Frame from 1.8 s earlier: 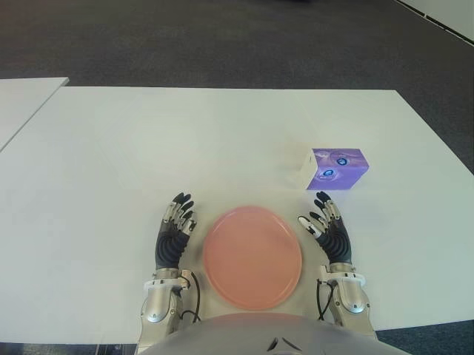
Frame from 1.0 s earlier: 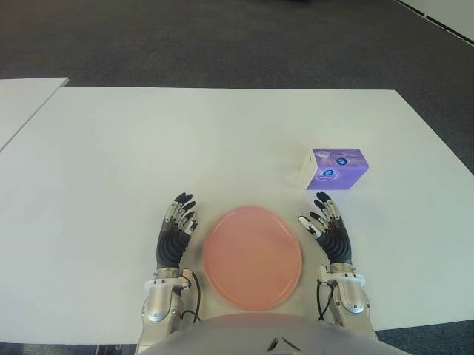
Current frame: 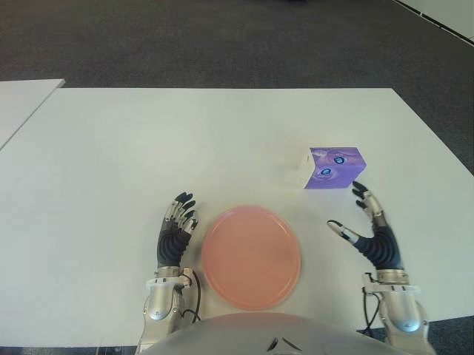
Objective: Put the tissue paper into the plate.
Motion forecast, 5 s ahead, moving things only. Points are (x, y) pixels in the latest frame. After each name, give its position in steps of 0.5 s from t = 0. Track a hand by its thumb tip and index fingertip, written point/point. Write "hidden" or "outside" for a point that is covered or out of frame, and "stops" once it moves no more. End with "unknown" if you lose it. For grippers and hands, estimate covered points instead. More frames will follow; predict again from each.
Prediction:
right robot hand: (328, 222)/(353, 182) (333, 223)/(365, 166) (330, 204)/(362, 146) (324, 180)/(347, 132) (318, 177)/(337, 131) (312, 176)/(328, 132) (309, 176)/(323, 133) (307, 175)/(320, 133) (306, 175)/(318, 134) stops

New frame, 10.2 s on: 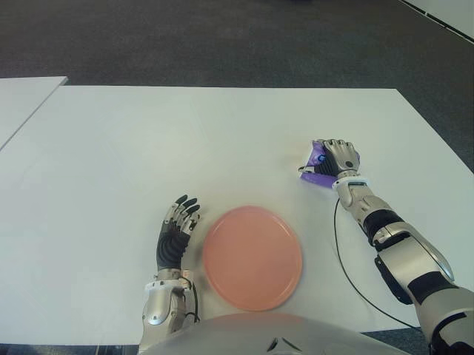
purple tissue pack: (331, 164) (338, 159) (344, 141) (338, 132) (337, 132) (315, 148) (285, 172) (269, 186) (256, 204) (253, 217) (255, 225)
left robot hand: (195, 220)/(187, 195) (195, 220)/(187, 195) (193, 220)/(184, 195) (193, 220)/(185, 195) (192, 220)/(184, 195) (192, 220)/(184, 195) (193, 220)/(186, 196) (192, 218)/(184, 195) (190, 216)/(187, 196) (193, 217)/(198, 202) (195, 217)/(202, 203)
right robot hand: (298, 169)/(316, 141) (307, 162)/(327, 135) (310, 147)/(331, 114) (302, 145)/(321, 104) (300, 144)/(318, 102) (279, 165)/(292, 120) (253, 197)/(257, 149) (240, 216)/(237, 165) (230, 238)/(223, 185) (230, 253)/(221, 198) (232, 261)/(223, 206)

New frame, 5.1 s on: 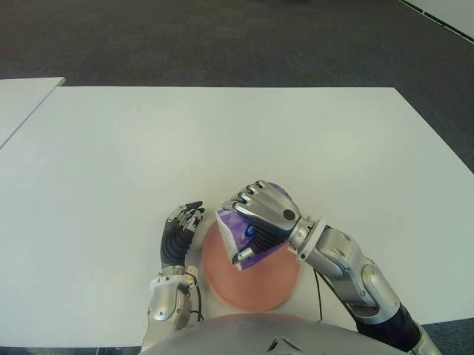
purple tissue pack: (256, 226) (253, 233) (251, 238) (250, 242) (250, 246) (253, 246) (258, 245) (260, 245) (261, 244) stops
left robot hand: (195, 217)/(202, 203) (198, 217)/(202, 203) (199, 219)/(193, 197) (199, 219)/(191, 195) (200, 220)/(190, 195) (198, 220)/(188, 195) (193, 220)/(186, 196) (186, 215)/(180, 193) (185, 211)/(177, 190) (187, 208)/(176, 189) (188, 207)/(176, 186)
right robot hand: (233, 262)/(223, 207) (229, 268)/(220, 214) (228, 275)/(218, 219) (227, 278)/(218, 223) (227, 281)/(219, 227) (229, 280)/(223, 226) (233, 280)/(228, 226) (235, 280)/(230, 226) (235, 279)/(225, 219) (235, 278)/(219, 210) (236, 277)/(220, 209)

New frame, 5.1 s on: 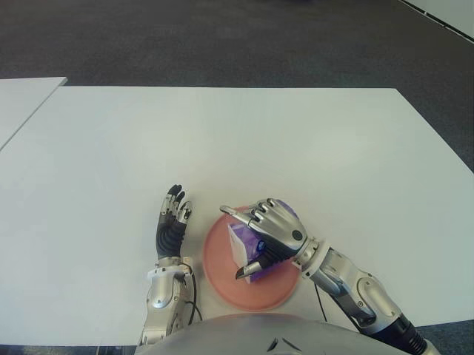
purple tissue pack: (264, 241) (263, 240) (263, 239) (262, 239) (262, 239) (261, 239) (261, 239) (261, 238) (261, 238) (264, 233) (266, 226)
right robot hand: (236, 277)/(221, 209) (235, 276)/(220, 207) (234, 275)/(220, 206) (233, 274)/(220, 205) (233, 274)/(220, 205) (233, 274)/(219, 205) (233, 274)/(218, 205) (233, 273)/(218, 205) (234, 274)/(218, 205) (235, 270)/(220, 199) (238, 268)/(219, 194)

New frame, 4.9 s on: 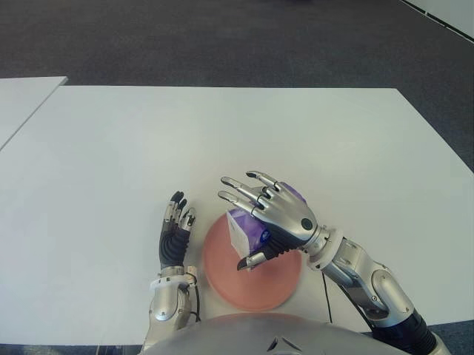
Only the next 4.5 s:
purple tissue pack: (266, 226) (267, 227) (267, 228) (266, 231) (265, 233) (263, 237) (262, 231) (256, 234) stops
left robot hand: (192, 214)/(179, 192) (190, 214)/(179, 193) (189, 213)/(179, 193) (194, 212)/(182, 190) (200, 211)/(187, 187) (203, 212)/(191, 187) (196, 212)/(186, 192) (197, 212)/(190, 193) (194, 211)/(188, 193) (190, 209)/(183, 192)
right robot hand: (238, 268)/(218, 194) (239, 270)/(219, 195) (241, 273)/(220, 197) (241, 274)/(219, 200) (239, 276)/(218, 203) (240, 281)/(218, 211) (240, 272)/(218, 201) (240, 268)/(219, 197) (241, 262)/(219, 191) (241, 257)/(219, 186)

